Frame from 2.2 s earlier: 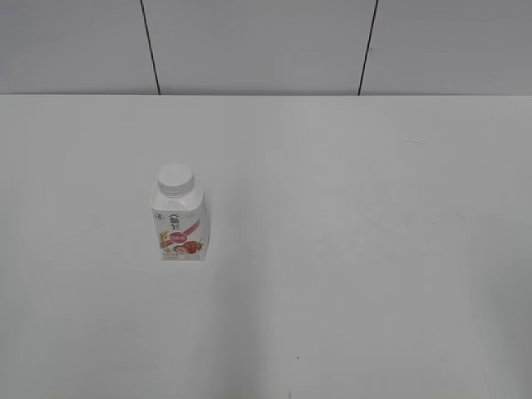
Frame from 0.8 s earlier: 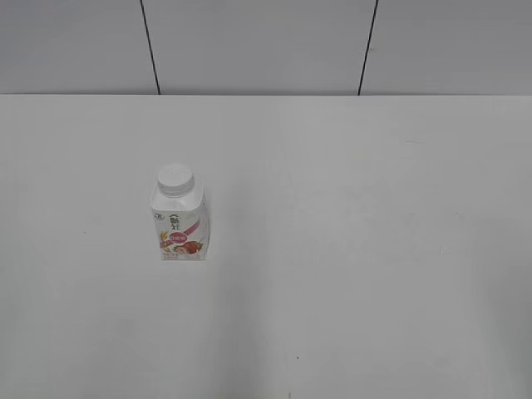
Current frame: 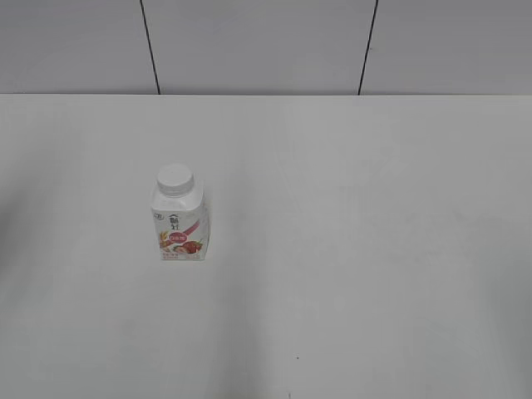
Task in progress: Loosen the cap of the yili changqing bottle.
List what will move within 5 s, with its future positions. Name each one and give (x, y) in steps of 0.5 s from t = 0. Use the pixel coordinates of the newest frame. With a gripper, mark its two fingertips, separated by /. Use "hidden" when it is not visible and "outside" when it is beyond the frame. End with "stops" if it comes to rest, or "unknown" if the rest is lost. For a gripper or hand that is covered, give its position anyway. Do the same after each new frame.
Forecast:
white yogurt bottle: (180, 214) (180, 214) (180, 214) (180, 214) (180, 214) (180, 214) (180, 214) (183, 216) (190, 219) (193, 217) (194, 220)
robot's left gripper: outside outside (57, 148)/(73, 155) (91, 192)/(114, 207) (105, 195)/(122, 223) (115, 189)/(128, 221) (153, 217)/(159, 246) (169, 221)/(173, 250) (196, 226)/(201, 253) (199, 220)/(204, 245) (200, 228)/(203, 254)

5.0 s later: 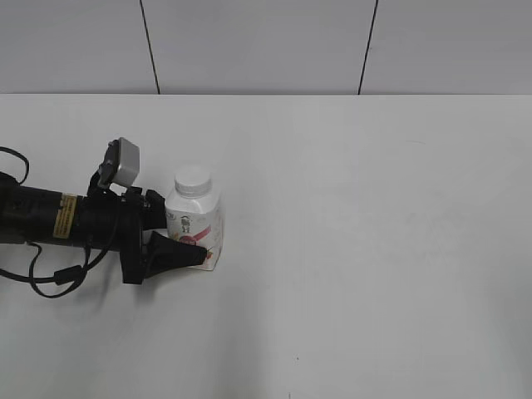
white yogurt bottle: (194, 219) (194, 221) (196, 224) (195, 228) (196, 229) (200, 229) (263, 214) (283, 215) stops
robot's left gripper: (200, 228)/(203, 254) (200, 229)/(203, 255) (203, 229)/(204, 258) (204, 232)/(204, 265) (206, 229)/(207, 260) (209, 233)/(210, 258) (269, 216)/(273, 243) (291, 218)/(298, 243) stops

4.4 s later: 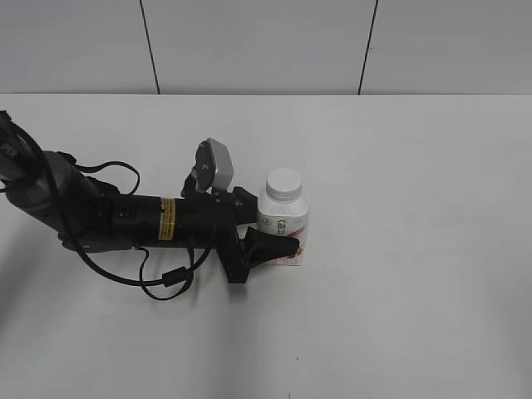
robot's right gripper: outside outside outside outside (408, 165)/(466, 176) (325, 153)/(378, 167) (274, 156)/(323, 168) (262, 162)/(310, 173) (255, 168)/(302, 178) (263, 173)/(301, 180) (263, 179)/(298, 184)

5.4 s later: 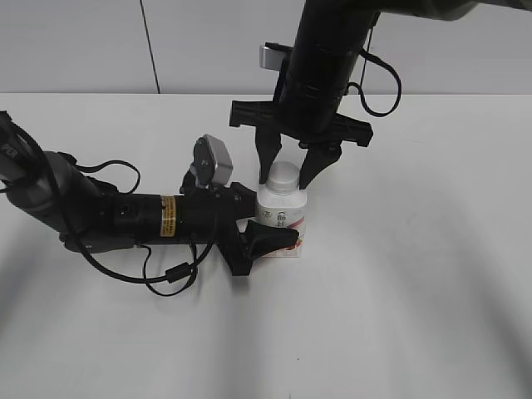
robot's right gripper: (264, 180)/(298, 183) (267, 185)/(295, 176) (271, 189)/(289, 174) (275, 192)/(283, 171) (281, 193)/(277, 170) (286, 195)/(275, 171) (286, 195)/(275, 172) (280, 199)/(269, 171) (274, 201)/(274, 169) (261, 180)/(291, 162) (259, 172)/(302, 168)

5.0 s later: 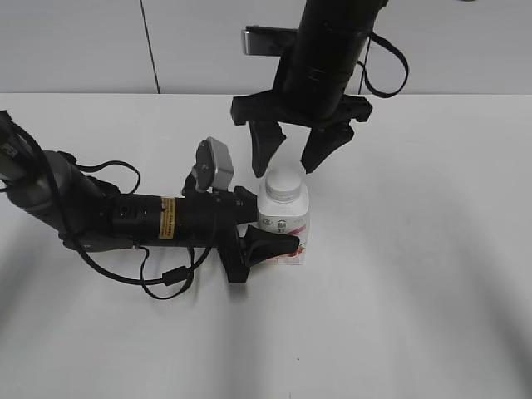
robot's right gripper: (259, 172)/(302, 168) (257, 169)/(303, 171) (257, 176)/(303, 178) (260, 178)/(301, 180) (263, 184)/(297, 185) (265, 186)/(296, 182) (272, 194)/(286, 176) (280, 196)/(279, 172) (285, 196)/(274, 172) (284, 197)/(274, 172) (280, 203)/(268, 168)

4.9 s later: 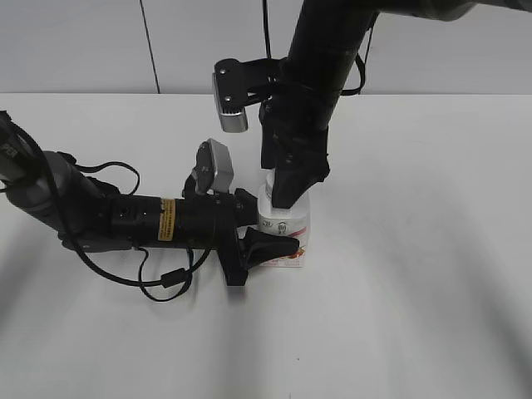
robot's right gripper: (281, 203)/(268, 169) (273, 194)/(274, 160) (258, 177)/(289, 157) (254, 168)/(300, 164) (254, 164)/(303, 167) (255, 165)/(304, 168) (259, 181)/(308, 183) (259, 191)/(307, 193) (257, 188)/(306, 190) (256, 183)/(304, 186) (264, 184)/(297, 185)

